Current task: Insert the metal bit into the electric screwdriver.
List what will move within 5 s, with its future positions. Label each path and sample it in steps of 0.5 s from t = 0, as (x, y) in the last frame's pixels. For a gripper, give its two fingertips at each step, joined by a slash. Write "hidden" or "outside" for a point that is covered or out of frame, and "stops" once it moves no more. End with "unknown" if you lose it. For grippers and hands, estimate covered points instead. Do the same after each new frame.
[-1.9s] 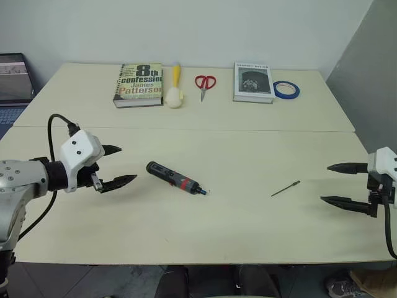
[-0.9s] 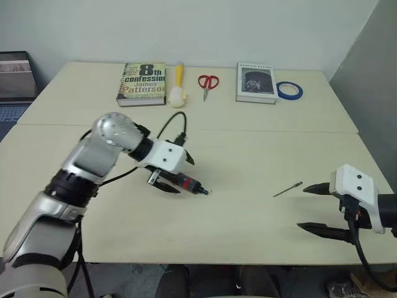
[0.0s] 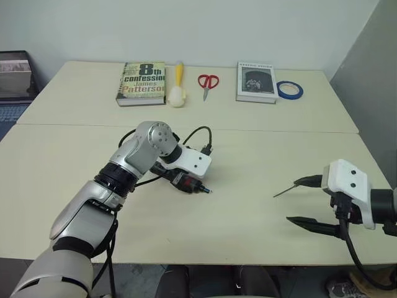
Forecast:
black electric screwdriver with red band: (177, 178) (177, 178) (177, 178) (177, 178) (177, 178) (179, 178) (187, 173) (197, 149) (203, 135) (196, 141) (185, 148)
left gripper: (200, 181)/(192, 193) (202, 175)/(190, 199) (202, 175)/(190, 199) (201, 175)/(189, 199) (200, 177)/(189, 198) (197, 182)/(192, 194) (202, 171)/(202, 183) (203, 138)/(211, 147) (202, 116)/(217, 122) (194, 121)/(209, 127) (181, 128)/(197, 133)
right gripper: (293, 182)/(286, 217) (290, 169)/(284, 208) (298, 171)/(292, 211) (297, 165)/(290, 206) (296, 166)/(290, 208) (295, 167)/(290, 209) (293, 166)/(288, 207) (286, 154)/(280, 194) (280, 143)/(273, 182) (276, 143)/(271, 181) (275, 144)/(269, 182)

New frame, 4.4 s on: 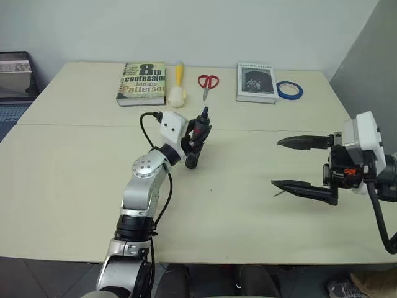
black electric screwdriver with red band: (198, 139) (187, 147) (193, 139) (205, 139) (203, 148) (202, 150) (203, 151) (204, 152) (203, 152) (203, 153) (210, 142)
thin metal bit: (287, 189) (287, 189) (287, 189) (287, 189) (287, 189) (287, 189) (287, 189) (287, 189) (287, 189) (286, 188) (280, 171)
left gripper: (197, 119)/(212, 125) (184, 126)/(200, 132) (189, 119)/(206, 125) (202, 120)/(218, 126) (201, 129)/(216, 137) (198, 131)/(214, 138) (201, 131)/(215, 139) (201, 132)/(216, 139) (201, 133)/(215, 140) (201, 134)/(215, 142) (207, 122)/(222, 130)
right gripper: (277, 143)/(271, 181) (275, 144)/(270, 182) (274, 144)/(269, 182) (275, 143)/(270, 181) (277, 143)/(271, 181) (288, 159)/(290, 191) (287, 168)/(297, 194) (285, 174)/(298, 198) (286, 181)/(295, 196) (288, 186)/(290, 188) (282, 168)/(282, 171)

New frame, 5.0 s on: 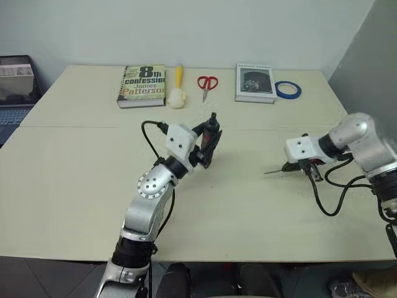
black electric screwdriver with red band: (210, 142) (212, 141) (212, 146) (211, 146) (212, 149) (215, 154) (222, 161) (228, 166) stops
thin metal bit: (280, 171) (267, 117) (253, 87) (244, 83) (238, 83) (231, 88) (232, 91) (236, 96) (242, 99) (240, 107) (236, 112)
left gripper: (207, 122)/(222, 130) (210, 122)/(224, 129) (209, 127)/(223, 135) (208, 128)/(222, 135) (210, 131)/(224, 139) (213, 135)/(228, 144) (222, 142)/(237, 153) (229, 147)/(243, 160) (230, 148)/(243, 161) stops
right gripper: (282, 168)/(282, 171) (267, 122)/(267, 125) (251, 96)/(250, 98) (241, 93)/(240, 95) (235, 93)/(233, 96) (228, 97)/(227, 101) (230, 101)/(229, 104) (234, 106)/(232, 109) (239, 109)/(238, 112) (238, 115)/(236, 119) (234, 120)/(233, 123)

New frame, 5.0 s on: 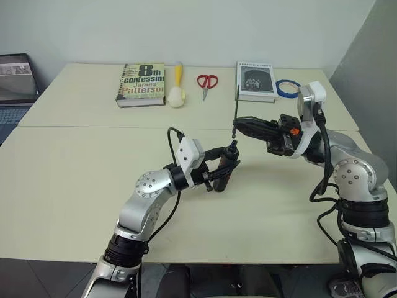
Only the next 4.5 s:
black electric screwdriver with red band: (226, 167) (225, 167) (225, 167) (225, 167) (225, 167) (211, 157) (197, 146) (193, 147) (194, 150) (194, 150)
thin metal bit: (236, 112) (235, 117) (236, 118) (237, 121) (238, 124) (235, 131) (232, 138) (234, 151) (236, 157) (236, 157)
left gripper: (226, 148)/(240, 161) (226, 148)/(239, 161) (226, 148)/(239, 161) (226, 148)/(239, 161) (226, 148)/(239, 161) (217, 143)/(225, 156) (209, 138)/(210, 151) (211, 140)/(211, 159) (191, 125)/(197, 156) (165, 127)/(174, 156)
right gripper: (234, 120)/(233, 123) (233, 124)/(232, 127) (234, 125)/(233, 129) (235, 130)/(234, 136) (236, 134)/(234, 143) (253, 137)/(248, 158) (269, 141)/(261, 172) (277, 147)/(268, 182) (282, 148)/(274, 182) (289, 144)/(280, 178)

